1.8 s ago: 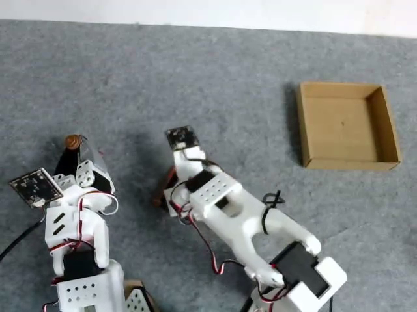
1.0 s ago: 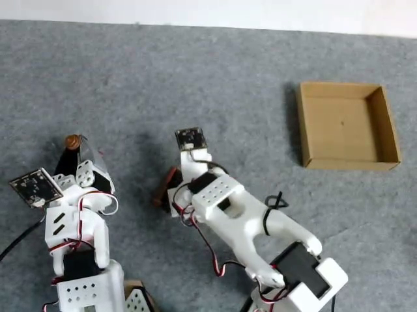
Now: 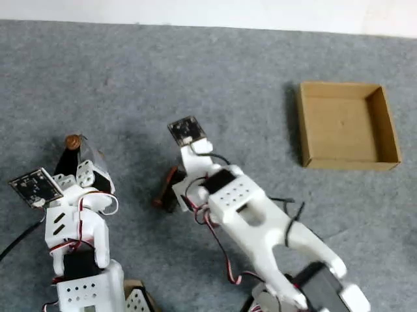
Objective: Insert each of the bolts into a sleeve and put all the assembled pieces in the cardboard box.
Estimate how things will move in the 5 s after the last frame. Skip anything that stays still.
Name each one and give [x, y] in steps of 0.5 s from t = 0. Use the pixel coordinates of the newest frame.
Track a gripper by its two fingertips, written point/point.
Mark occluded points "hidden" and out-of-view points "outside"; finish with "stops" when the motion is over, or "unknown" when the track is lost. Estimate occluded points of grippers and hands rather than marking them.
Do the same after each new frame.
copper bolt: [86, 148] [106, 154] [117, 149] [143, 148] [159, 148] [161, 152] [163, 158] [163, 156] [170, 159] [180, 172] [188, 176]
black sleeve: hidden hidden [194, 174] [187, 167] [185, 166] [186, 166] [186, 166] [186, 166] [186, 167] [184, 172] [187, 172]
left gripper: [72, 145]/[82, 136] [92, 151]/[102, 142] [101, 146]/[111, 137] [128, 143]/[139, 135] [144, 141]/[156, 134] [148, 144]/[159, 137] [151, 149]/[162, 142] [149, 146]/[160, 140] [158, 150]/[169, 144] [165, 161]/[177, 157] [149, 166]/[191, 164]
right gripper: [193, 189]/[205, 182] [193, 183]/[204, 175] [189, 176]/[200, 168] [179, 167]/[190, 159] [177, 165]/[188, 157] [179, 166]/[190, 158] [179, 166]/[190, 158] [179, 166]/[190, 158] [179, 166]/[190, 159] [177, 171]/[188, 162] [179, 170]/[190, 162]

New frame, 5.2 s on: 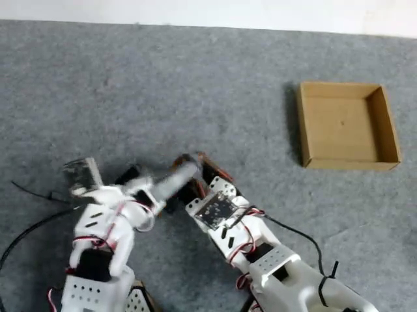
copper bolt: [191, 175] [249, 162] [303, 129] [333, 102] [340, 122] [344, 123] hidden [343, 123] stops
black sleeve: [188, 172] [248, 159] [303, 126] [334, 100] [342, 120] [345, 122] hidden [345, 121] stops
left gripper: [137, 166]/[197, 165] [125, 155]/[150, 153] [116, 148]/[121, 146] [115, 149]/[120, 148] [115, 149]/[120, 148] [115, 149]/[120, 148] [115, 149]/[120, 148] [115, 149]/[120, 148] [115, 149]/[120, 148] [115, 148]/[119, 147] [103, 148]/[108, 147]
right gripper: [180, 170]/[192, 161] [240, 155]/[254, 152] [295, 122]/[310, 122] [327, 97]/[342, 100] [343, 108]/[361, 116] [352, 95]/[375, 104] [340, 88]/[362, 95] [293, 112]/[310, 115] [231, 183]/[245, 177] [198, 182]/[212, 172] [179, 184]/[194, 172]

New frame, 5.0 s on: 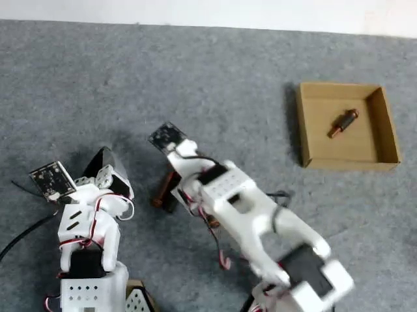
black sleeve: [182, 187] hidden hidden hidden hidden hidden hidden hidden hidden [210, 170] [213, 174]
left gripper: [103, 148]/[108, 147] [103, 148]/[108, 147] [103, 148]/[108, 147] [103, 148]/[108, 147] [103, 148]/[108, 147] [103, 148]/[108, 147] [103, 148]/[108, 147] [108, 148]/[113, 147] [117, 148]/[122, 147] [126, 148]/[131, 147] [139, 170]/[155, 171]
right gripper: [179, 184]/[194, 172] [175, 188]/[192, 173] [175, 188]/[192, 174] [181, 186]/[195, 173] [178, 184]/[191, 173] [179, 177]/[191, 168] [184, 169]/[195, 161] [190, 167]/[202, 160] [195, 168]/[207, 161] [200, 170]/[213, 163] [205, 174]/[218, 167]

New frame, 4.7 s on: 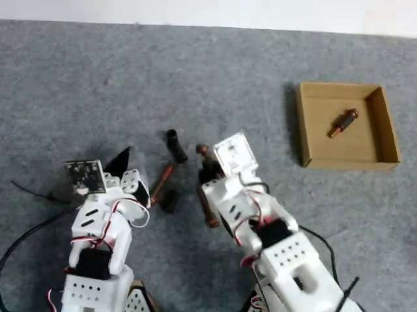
black sleeve: [210, 170] [215, 176] [217, 176] [218, 178] stops
black sleeve: [170, 201] [170, 201] [170, 201] [169, 200] [167, 200] [167, 201] [167, 203] [165, 203] [164, 208] [164, 210] [164, 214]
left gripper: [129, 148]/[135, 148] [146, 184]/[169, 186] [147, 189]/[180, 190] [148, 184]/[183, 182] [145, 180]/[180, 176] [140, 181]/[173, 178] [145, 187]/[177, 188] [142, 187]/[173, 188] [141, 188]/[170, 192] [140, 189]/[168, 194] [144, 188]/[172, 199]
right gripper: [203, 170]/[216, 163] [207, 176]/[220, 169] [209, 176]/[222, 169] [210, 178]/[223, 171] stops

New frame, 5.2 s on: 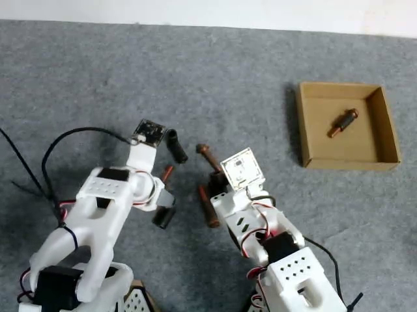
copper bolt: [160, 185] [160, 185] [159, 183] [151, 184] [132, 187] [113, 190] [113, 195] [114, 197] [112, 193] [110, 189] [117, 179]
left gripper: [146, 187]/[174, 203] [149, 184]/[173, 204] [151, 184]/[166, 196] [144, 185]/[151, 192] [123, 186]/[128, 195] [102, 188]/[104, 198] [96, 199]/[114, 193] [92, 206]/[121, 188] [95, 197]/[116, 183] [97, 188]/[111, 178] [107, 174]/[116, 168]

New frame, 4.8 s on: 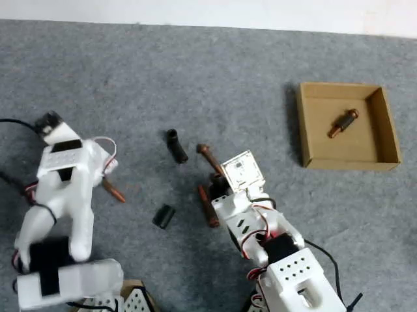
copper bolt: [109, 187] [129, 169] [149, 151] [170, 164] [178, 170] [184, 178] [189, 188] [196, 193] [211, 190] [246, 177] [312, 151]
black sleeve: [220, 183] [205, 189] [191, 196] [191, 196] [192, 196] [194, 196] [195, 196] [197, 194] [209, 188] [245, 173] [312, 147]
left gripper: [99, 183]/[108, 175] [119, 162]/[128, 156] [139, 142]/[149, 136] [159, 153]/[170, 148] [166, 159]/[178, 155] [172, 168]/[184, 164] [176, 178]/[187, 174] [174, 183]/[200, 181] [146, 173]/[187, 158] [124, 163]/[173, 139] [122, 158]/[170, 135]
right gripper: [212, 183]/[225, 175] [197, 189]/[209, 181] [182, 196]/[194, 186] [182, 196]/[194, 186] [183, 196]/[195, 185] [185, 195]/[197, 184] [186, 196]/[198, 185] [189, 197]/[202, 186] [200, 188]/[213, 178] [235, 170]/[249, 163] [304, 140]/[319, 141]

